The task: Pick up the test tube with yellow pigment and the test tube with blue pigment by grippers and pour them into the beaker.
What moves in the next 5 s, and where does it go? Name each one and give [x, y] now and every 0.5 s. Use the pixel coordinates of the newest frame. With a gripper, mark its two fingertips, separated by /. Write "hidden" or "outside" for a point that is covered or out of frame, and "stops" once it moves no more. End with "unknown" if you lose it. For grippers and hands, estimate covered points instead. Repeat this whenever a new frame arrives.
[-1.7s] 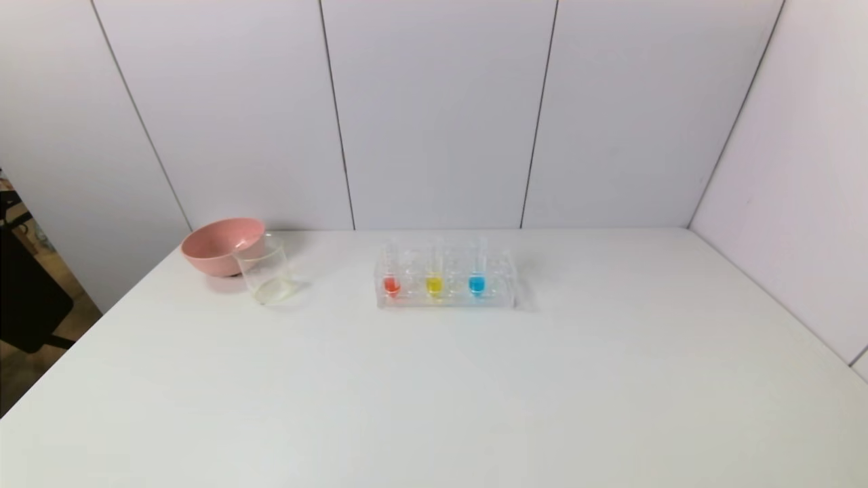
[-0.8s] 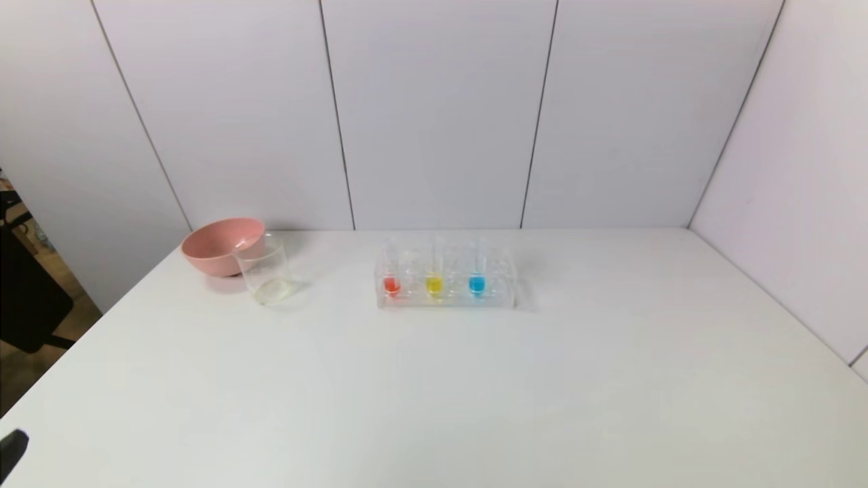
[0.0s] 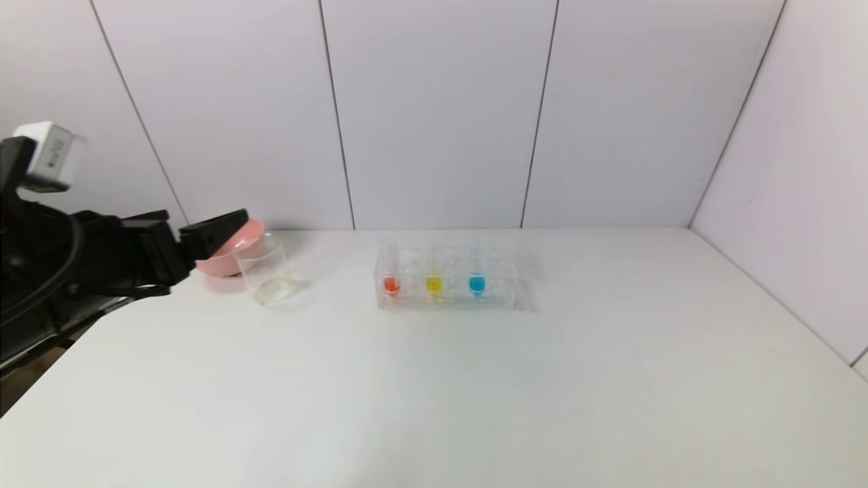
robot's left gripper: [158, 220]/[229, 218] [301, 223]/[365, 223] [359, 250]/[423, 247] [389, 260]/[449, 258] [395, 261]/[452, 259] [399, 256]/[454, 254] [398, 246]/[451, 243] [394, 246]/[444, 242] [394, 247]/[440, 244] [394, 251]/[438, 248] [407, 251]/[425, 250]

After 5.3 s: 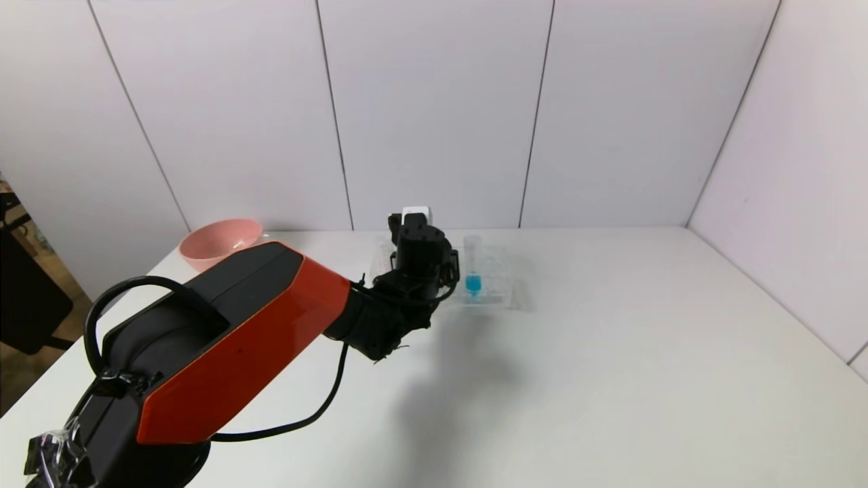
test tube with yellow pigment: [434, 268] [434, 268] hidden hidden hidden hidden [407, 194] [329, 167] [261, 178] [194, 190] [144, 196]
robot's left gripper: [410, 250]/[424, 249] [411, 249]/[425, 249] [410, 244]/[425, 243] [412, 228]/[427, 228] [413, 214]/[429, 214] [413, 198]/[430, 198] [401, 176]/[419, 176] [325, 147]/[343, 145] [254, 154]/[273, 151] [193, 176]/[212, 173] [136, 183]/[157, 179]

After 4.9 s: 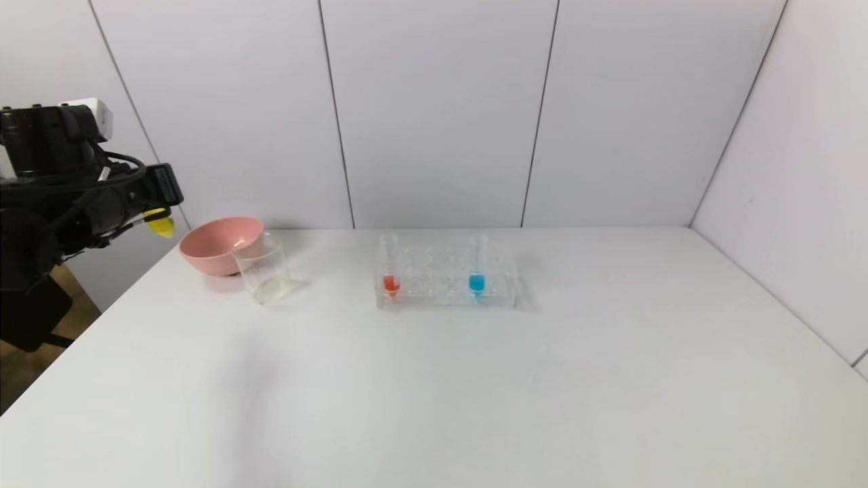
test tube with yellow pigment: [151, 197] [128, 194] [128, 193] [131, 193] [134, 195] [151, 202] [142, 197] [145, 195] [151, 198] [157, 208] [162, 216]
robot's left gripper: [144, 183]/[165, 179] [123, 180]/[143, 176] [127, 182]/[148, 180] [130, 172]/[150, 172] [151, 180]/[168, 183] [170, 187]/[184, 193] [164, 181]/[176, 190] [171, 184]/[179, 196] [176, 193]/[183, 206] [188, 205]/[193, 219] [189, 211]/[194, 225]

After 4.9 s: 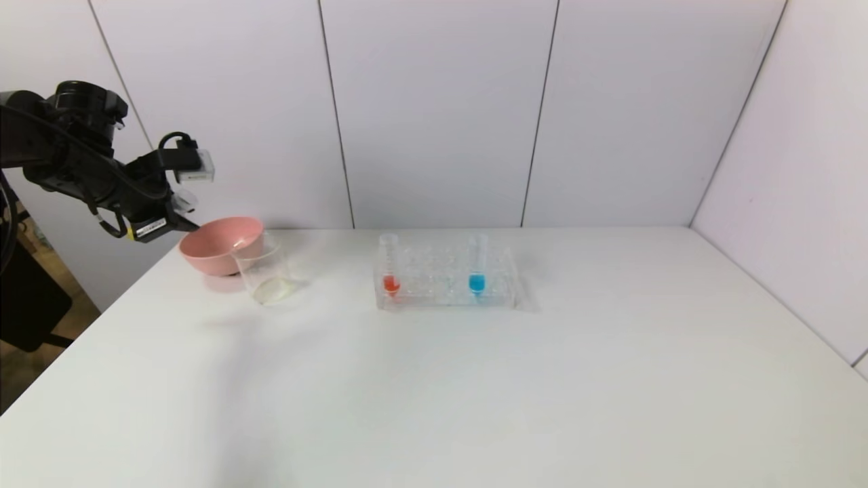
test tube with yellow pigment: [161, 216] [166, 217] [175, 217] [185, 215] [191, 213] [194, 213] [191, 215] [188, 218] [187, 221] stops
robot's left gripper: [189, 211]/[193, 225] [194, 213]/[197, 227] [202, 212]/[204, 227] [212, 211]/[213, 226] [217, 211]/[218, 226] [218, 209]/[218, 225] [217, 213]/[216, 228] [214, 218]/[214, 234] [211, 219]/[211, 235] [212, 223]/[212, 238] [214, 227]/[213, 242]

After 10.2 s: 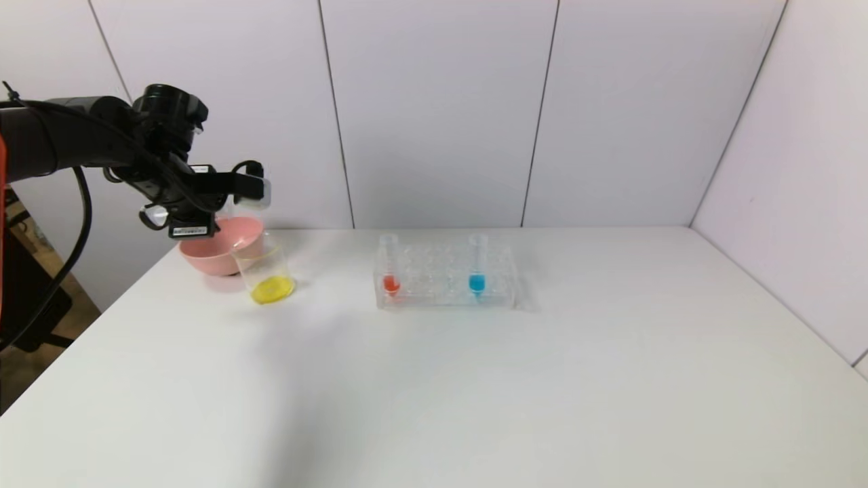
test tube with yellow pigment: [191, 211] [198, 202] [205, 193] [213, 193] [225, 211] [236, 229] [231, 243] stops
robot's left gripper: [217, 210]/[217, 226] [227, 192]/[235, 203] [218, 170]/[230, 174] [228, 181]/[239, 183] [232, 190]/[243, 192] [216, 186]/[247, 192] [177, 144]/[225, 150] [120, 114]/[190, 118] [56, 168]/[142, 166] [22, 185]/[107, 161] [125, 173]/[193, 153]

